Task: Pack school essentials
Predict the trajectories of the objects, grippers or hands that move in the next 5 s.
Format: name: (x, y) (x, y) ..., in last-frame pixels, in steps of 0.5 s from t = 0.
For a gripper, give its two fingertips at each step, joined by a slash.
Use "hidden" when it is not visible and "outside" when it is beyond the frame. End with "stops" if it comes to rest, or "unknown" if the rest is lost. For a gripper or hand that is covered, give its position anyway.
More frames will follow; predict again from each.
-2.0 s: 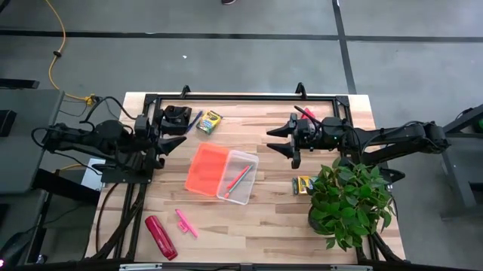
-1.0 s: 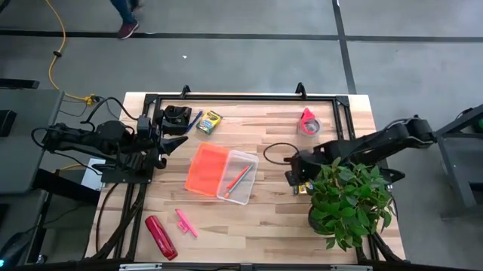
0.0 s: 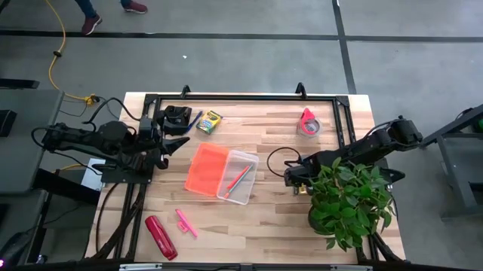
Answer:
yellow and green crayon box: (305, 185) (305, 185) (306, 184) (300, 179) (255, 157) (245, 148) (242, 158) (247, 159) (251, 160) (255, 159) (258, 158)
clear pencil case with orange lid: (222, 173) (222, 173) (222, 173) (222, 173) (222, 173) (222, 173) (222, 173) (227, 173) (231, 173) (236, 171) (241, 169)
robot's right gripper: (299, 184)/(307, 183) (297, 185)/(304, 185) (305, 183)/(305, 183) (294, 176)/(294, 176) (257, 159)/(257, 159) (252, 150)/(252, 150) (243, 156)/(243, 156) (238, 161)/(238, 161) (248, 165)/(248, 165) (252, 158)/(252, 158) (255, 157)/(255, 157)

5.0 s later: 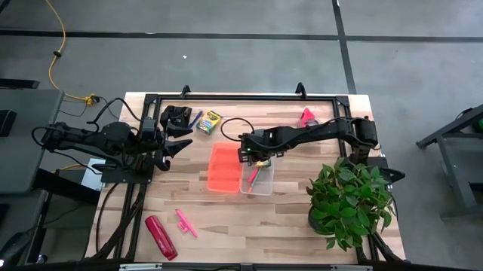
robot's left gripper: (193, 131)/(192, 140) (193, 131)/(192, 140) (193, 131)/(192, 140) (193, 132)/(192, 141) (196, 135)/(196, 144) (197, 133)/(197, 143) (201, 133)/(202, 142) (212, 113)/(217, 118) (214, 117)/(219, 120) (213, 122)/(218, 126) (215, 124)/(215, 124)
robot's right gripper: (255, 157)/(255, 157) (254, 157)/(255, 156) (241, 148)/(248, 145) (264, 159)/(269, 154) (261, 143)/(262, 136) stops

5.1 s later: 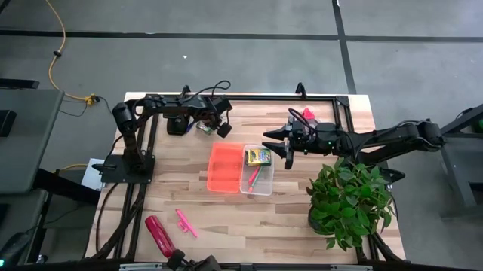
yellow and green crayon box: (209, 122) (210, 122) (211, 123) (211, 123) (211, 123) (211, 124) (211, 124) (211, 124) (220, 109) (223, 124) (222, 140)
robot's left gripper: (215, 124)/(215, 124) (215, 122)/(215, 122) (218, 121)/(218, 121) (216, 118)/(220, 121) (216, 123)/(222, 128) (216, 123)/(220, 126) (215, 125)/(219, 129) (217, 128)/(217, 128) (219, 112)/(219, 112) (222, 124)/(222, 124) (212, 146)/(212, 146)
robot's right gripper: (262, 143)/(263, 135) (262, 143)/(263, 135) (262, 143)/(263, 135) (262, 142)/(263, 135) (262, 142)/(263, 134) (262, 142)/(263, 134) (262, 140)/(264, 132) (262, 140)/(264, 132) (262, 140)/(264, 132) (262, 141)/(263, 134) (251, 153)/(250, 142)

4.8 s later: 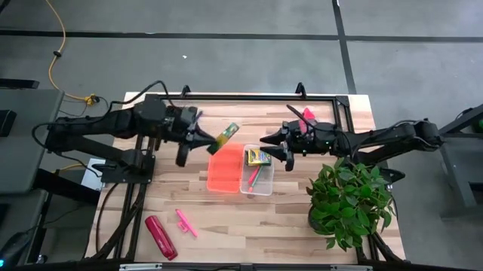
yellow and green crayon box: (223, 139) (220, 142) (219, 143) (220, 145) (222, 146) (227, 146) (250, 133) (259, 131) (258, 145) (259, 169) (259, 176)
robot's left gripper: (216, 140)/(216, 140) (210, 147)/(210, 147) (206, 146)/(206, 146) (210, 146)/(210, 146) (210, 144)/(210, 144) (209, 132)/(208, 136) (182, 114)/(181, 122) (195, 132)/(193, 138) stops
robot's right gripper: (260, 148)/(260, 141) (235, 151)/(234, 139) (227, 149)/(223, 136) (230, 151)/(224, 138) (229, 149)/(226, 143) (233, 147)/(232, 144) (259, 131)/(258, 128) (262, 134)/(262, 131) (262, 142)/(263, 139) (257, 174)/(259, 172) (261, 172)/(263, 170)

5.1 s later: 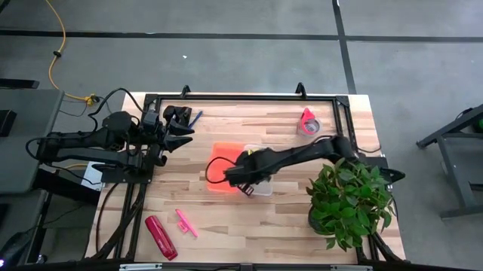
robot's right gripper: (258, 172)/(260, 170) (262, 171)/(264, 169) (263, 169)/(265, 168) (265, 169)/(267, 167) (264, 175)/(271, 168) (259, 181)/(265, 173) (273, 178)/(277, 168) (262, 164)/(265, 155) (257, 156)/(258, 147) (251, 155)/(251, 155) (248, 171)/(248, 171)

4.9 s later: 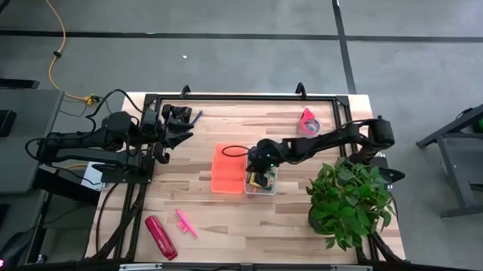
robot's left gripper: (194, 127)/(193, 133) (194, 126)/(193, 133) (194, 127)/(193, 133) (194, 127)/(193, 133) (194, 127)/(193, 133) (194, 127)/(194, 133) (196, 127)/(195, 133) (190, 186)/(184, 198) (192, 213)/(183, 224) (190, 214)/(182, 225) (193, 211)/(186, 221)
robot's right gripper: (247, 171)/(247, 171) (250, 175)/(250, 175) (253, 181)/(253, 181) (252, 178)/(252, 178) (257, 144)/(257, 144) (260, 141)/(260, 141) stops

